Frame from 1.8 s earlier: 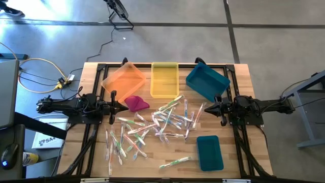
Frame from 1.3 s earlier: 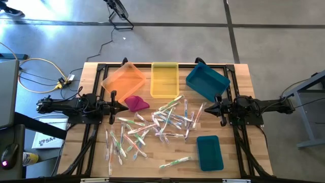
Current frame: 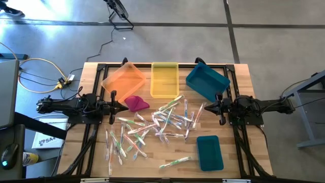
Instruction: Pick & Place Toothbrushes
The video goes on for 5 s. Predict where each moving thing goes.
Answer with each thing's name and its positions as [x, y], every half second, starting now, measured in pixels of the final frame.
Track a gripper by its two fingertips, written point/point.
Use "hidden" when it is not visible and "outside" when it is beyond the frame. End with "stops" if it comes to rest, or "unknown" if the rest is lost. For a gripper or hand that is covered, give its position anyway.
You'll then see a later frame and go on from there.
robot's right gripper: [204, 108]/[204, 108] [205, 107]/[205, 107] [205, 102]/[205, 102] [205, 98]/[205, 98] [202, 99]/[202, 99] [198, 102]/[198, 102] [200, 105]/[200, 105] [198, 108]/[198, 108] [198, 110]/[198, 110] [198, 109]/[198, 108] [199, 112]/[198, 106]

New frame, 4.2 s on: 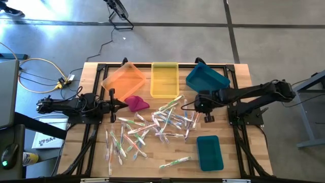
wrapped orange toothbrush: [199, 115] [199, 115] [199, 115] [198, 115] [197, 115] [197, 115] [198, 116] [202, 118] [203, 116] [196, 107] [195, 103]
robot's right gripper: [199, 109]/[199, 109] [198, 109]/[198, 108] [199, 114]/[198, 107] [198, 117]/[197, 110] [197, 120]/[195, 114] [198, 120]/[196, 114] [200, 120]/[199, 118] [203, 121]/[203, 120] [199, 118]/[199, 117] [191, 108]/[191, 108] [190, 101]/[190, 101]

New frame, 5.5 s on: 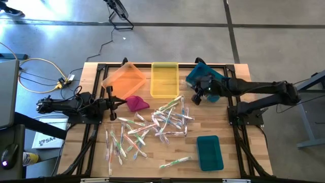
wrapped orange toothbrush: [193, 89] [200, 78] [205, 76] [207, 79] [207, 81] stops
robot's right gripper: [191, 86]/[191, 86] [199, 71]/[199, 71] [203, 73]/[203, 73] [204, 77]/[205, 77] [205, 78]/[206, 78] [204, 78]/[205, 77] [202, 76]/[202, 76] [190, 72]/[190, 72] [187, 81]/[187, 81] [182, 93]/[182, 92] [182, 98]/[182, 98]

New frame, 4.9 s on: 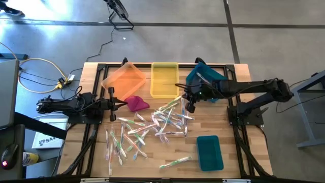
robot's right gripper: [182, 97]/[182, 97] [182, 105]/[182, 105] [184, 103]/[184, 103] [180, 99]/[180, 99] [187, 109]/[187, 109] [190, 113]/[190, 111] [189, 120]/[191, 114] [190, 121]/[191, 116] [189, 120]/[190, 116] [191, 118]/[191, 118] [192, 116]/[192, 116]

